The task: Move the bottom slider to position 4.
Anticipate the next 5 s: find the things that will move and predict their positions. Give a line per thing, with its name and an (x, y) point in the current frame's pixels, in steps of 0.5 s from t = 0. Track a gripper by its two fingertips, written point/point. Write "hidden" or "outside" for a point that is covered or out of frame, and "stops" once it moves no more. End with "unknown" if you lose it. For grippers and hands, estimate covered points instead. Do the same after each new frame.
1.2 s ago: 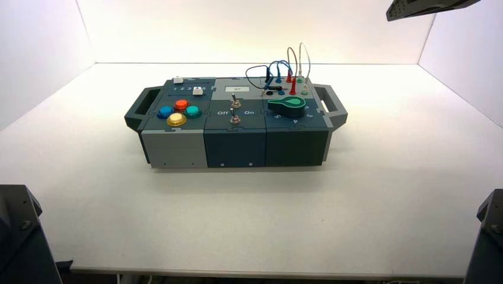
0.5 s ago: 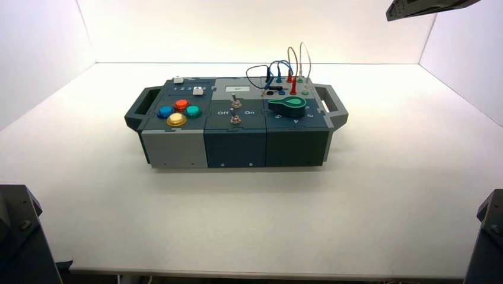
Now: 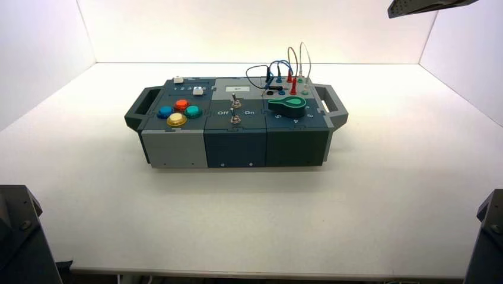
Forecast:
robot's left gripper: outside (198, 35)/(198, 35) (205, 63)/(206, 63) (206, 74)/(206, 74) (208, 78)/(208, 78) (206, 80)/(206, 80) (206, 83)/(206, 83) (203, 82)/(203, 82) (202, 84)/(202, 84) (202, 86)/(202, 86) (204, 81)/(204, 81)

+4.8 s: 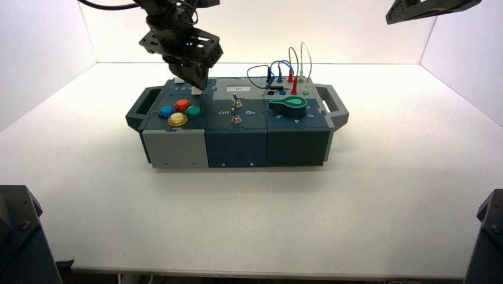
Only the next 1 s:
robot's left gripper: (202, 84)/(202, 84) (210, 76)/(210, 76) outside

